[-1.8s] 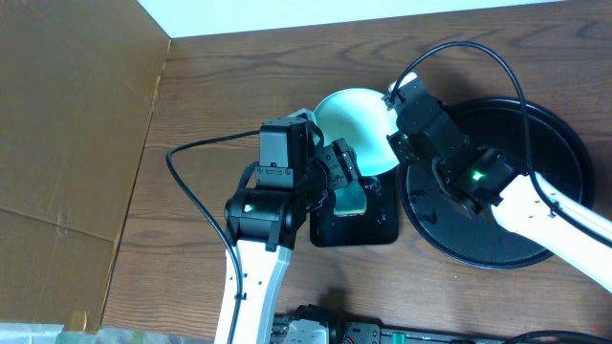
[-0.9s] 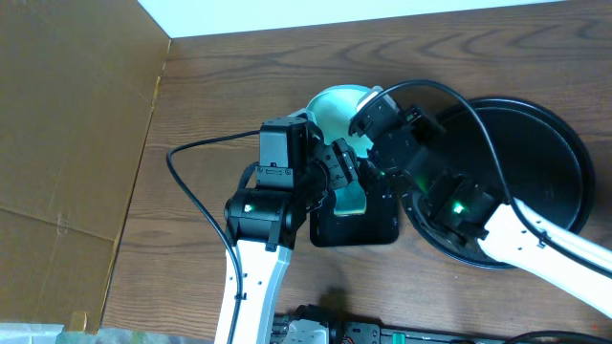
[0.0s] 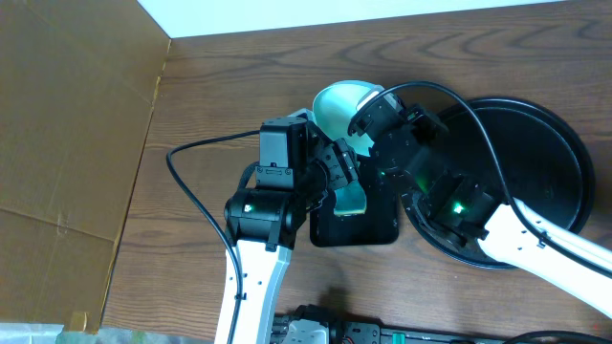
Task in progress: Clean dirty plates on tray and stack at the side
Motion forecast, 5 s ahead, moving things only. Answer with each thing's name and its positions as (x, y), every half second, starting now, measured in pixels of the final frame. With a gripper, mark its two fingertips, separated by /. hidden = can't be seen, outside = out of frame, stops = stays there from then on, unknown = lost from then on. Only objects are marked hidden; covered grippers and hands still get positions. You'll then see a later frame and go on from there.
light green plate: (353, 118) (353, 118) (355, 115) (375, 127) (426, 114) (573, 75) hidden hidden hidden hidden hidden
right gripper: (369, 149)/(377, 153) (369, 149)/(377, 153) (370, 146)/(378, 150) (388, 157)/(397, 159) (424, 120)/(428, 131) outside outside outside outside outside outside

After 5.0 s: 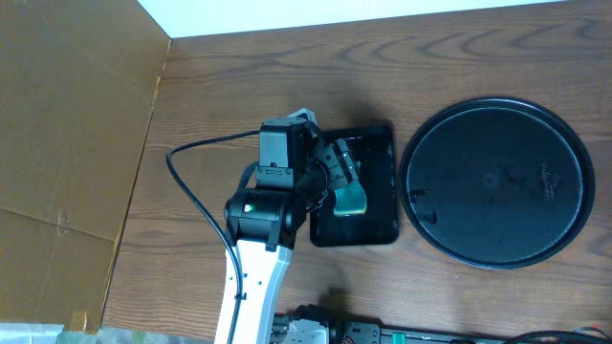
right gripper: outside outside outside outside outside outside outside (542, 198)/(596, 177) (546, 205)/(602, 181) outside (601, 205)/(610, 191)

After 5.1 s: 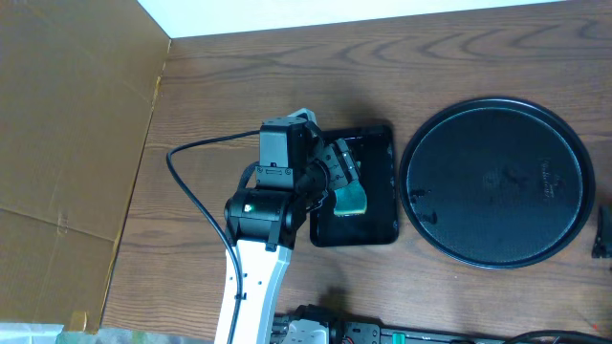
left gripper: (314, 155)/(352, 162) (314, 155)/(352, 162) (314, 155)/(352, 162) (291, 155)/(333, 152) (288, 172)/(328, 168) (300, 186)/(339, 184) (306, 191)/(343, 189) stops

